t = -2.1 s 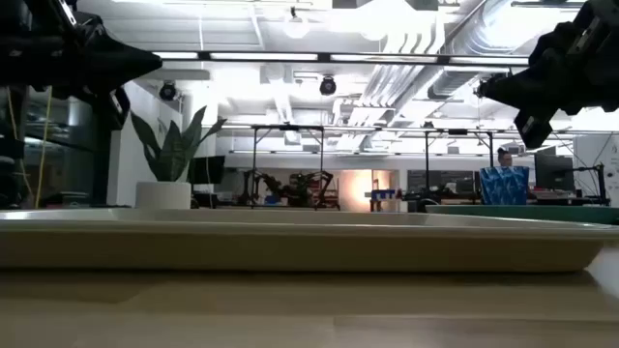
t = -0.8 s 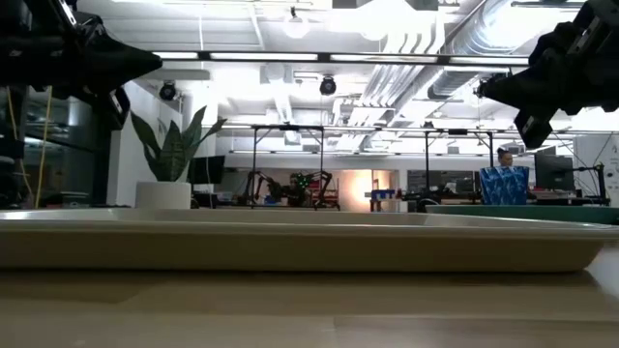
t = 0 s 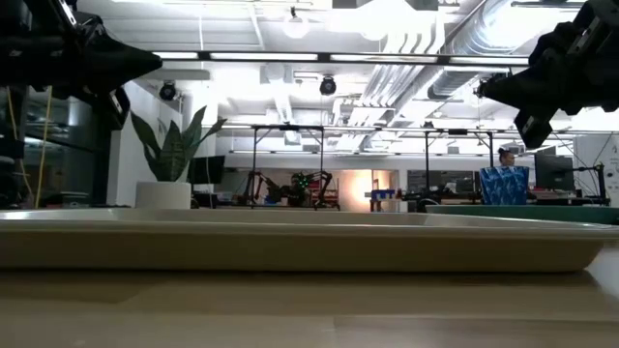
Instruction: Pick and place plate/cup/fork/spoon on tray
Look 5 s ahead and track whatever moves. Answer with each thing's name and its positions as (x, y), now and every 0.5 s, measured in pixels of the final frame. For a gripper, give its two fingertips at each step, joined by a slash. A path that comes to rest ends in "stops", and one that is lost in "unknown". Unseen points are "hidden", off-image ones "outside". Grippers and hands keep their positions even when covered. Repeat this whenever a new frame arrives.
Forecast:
blue faceted cup: (504, 194) (504, 194) (504, 194) (504, 194) (504, 194) (504, 194) (503, 191) (501, 188) (459, 157) (416, 135) (390, 173)
robot's right gripper: (486, 94)/(486, 94) (486, 94)/(486, 94) (476, 72)/(476, 73) (481, 16)/(481, 18) (461, 110)/(485, 110) (470, 162)/(494, 156) (469, 188)/(490, 183) (480, 179)/(480, 179) (418, 93)/(419, 93) (401, 107)/(401, 107) (380, 145)/(380, 145)

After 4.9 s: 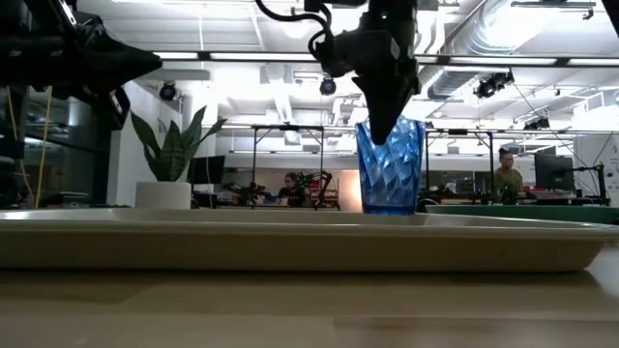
blue faceted cup: (390, 171) (395, 182) (385, 185) (385, 187) (385, 187) (385, 187) (385, 187) (385, 187) (385, 187) (385, 187) (359, 187)
green plate: (524, 217) (524, 217) (524, 217) (524, 217) (524, 217) (523, 217) (522, 217) (517, 215) (510, 212) (503, 208) (482, 213)
beige tray: (295, 240) (295, 240) (295, 240) (295, 240) (295, 240) (295, 240) (295, 240) (295, 240) (295, 240) (295, 240) (273, 242)
robot's right gripper: (380, 145)/(380, 145) (383, 154)/(383, 154) (371, 154)/(373, 155) (359, 116)/(369, 126) (439, 66)/(454, 72) (544, 153)/(590, 160) (561, 198)/(612, 207) (561, 216)/(612, 221) (567, 234)/(613, 238) (581, 236)/(594, 237) (577, 222)/(580, 222)

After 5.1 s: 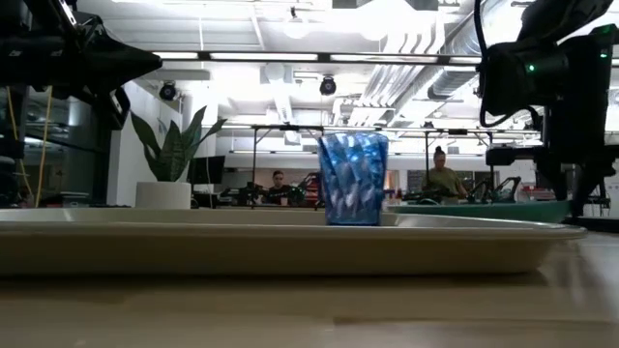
green plate: (478, 215) (438, 168) (353, 68) (300, 2) (197, 10) (193, 53) (147, 153) (153, 180) (159, 206) (225, 212) (225, 212)
robot's right gripper: (571, 218)/(572, 218) (535, 166)/(535, 166) (410, 92)/(410, 92) (300, 13)/(300, 13) (286, 50)/(286, 50) (361, 97)/(361, 97) (318, 179)/(318, 179) (316, 210)/(317, 210) (323, 216)/(341, 222) (362, 175)/(395, 181) (402, 158)/(420, 160)

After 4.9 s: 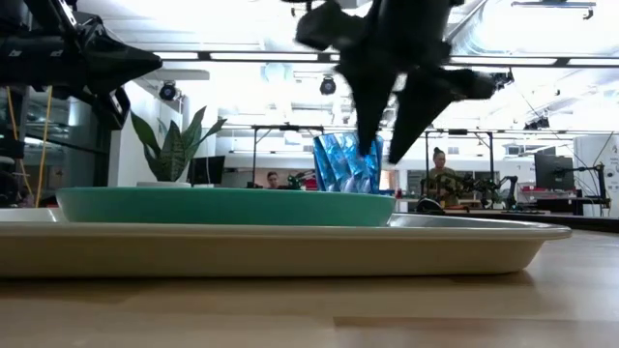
blue faceted cup: (348, 187) (348, 187) (348, 187) (348, 187) (348, 187) (348, 187) (356, 188) (396, 189) (407, 189) stops
green plate: (225, 212) (225, 212) (197, 212) (186, 212) (186, 212) (186, 212) (205, 212) (279, 213) (296, 213) (296, 213) (304, 213)
beige tray: (257, 244) (257, 244) (257, 244) (257, 244) (257, 244) (258, 244) (270, 243) (318, 242) (331, 242) stops
robot's right gripper: (370, 157)/(396, 163) (411, 205)/(412, 205) (358, 196)/(359, 196) (349, 139)/(349, 139) (412, 214)/(412, 214) (398, 214)/(398, 214) (410, 217)/(410, 217) (464, 216)/(464, 216) (490, 195)/(490, 195) (504, 192)/(504, 192) (468, 218)/(468, 218)

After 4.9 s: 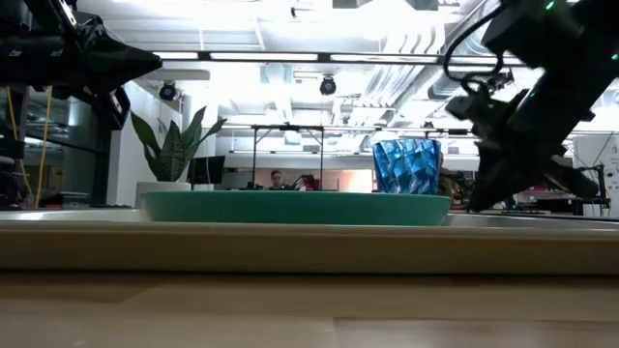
blue faceted cup: (407, 189) (414, 189) (421, 189) (430, 189) stops
green plate: (296, 213) (334, 213) (373, 213) (383, 213) (384, 213) (384, 213) (379, 212) (372, 212) (378, 211) (382, 211) (384, 211)
beige tray: (331, 242) (348, 238) (365, 235) (372, 235) (373, 235) (373, 235) (375, 234) (379, 231) (388, 229) (391, 229) (393, 229)
robot's right gripper: (471, 211)/(471, 211) (460, 225)/(460, 225) (484, 229)/(484, 229) (480, 195)/(480, 195) (520, 111)/(520, 111) (511, 152)/(511, 152) (383, 219)/(383, 219) (341, 214)/(341, 214) (378, 218)/(378, 218) (554, 180)/(554, 180) (485, 41)/(485, 41)

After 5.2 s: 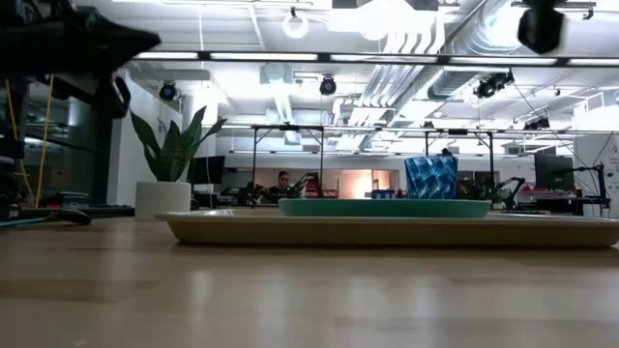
black spoon with blue handle: (37, 219) (37, 219) (37, 219) (37, 219) (37, 219) (37, 219) (37, 219) (37, 219) (51, 224) (70, 216) (125, 107)
robot's left gripper: (158, 35)/(158, 34) (158, 24)/(158, 24) (160, 27)/(159, 26) (172, 13)/outside (62, 130)/(81, 119) (60, 167)/(87, 167) (15, 200)/(58, 208) outside/(51, 237) (46, 236)/(73, 236) (67, 226)/(69, 226) (120, 116)/(120, 115)

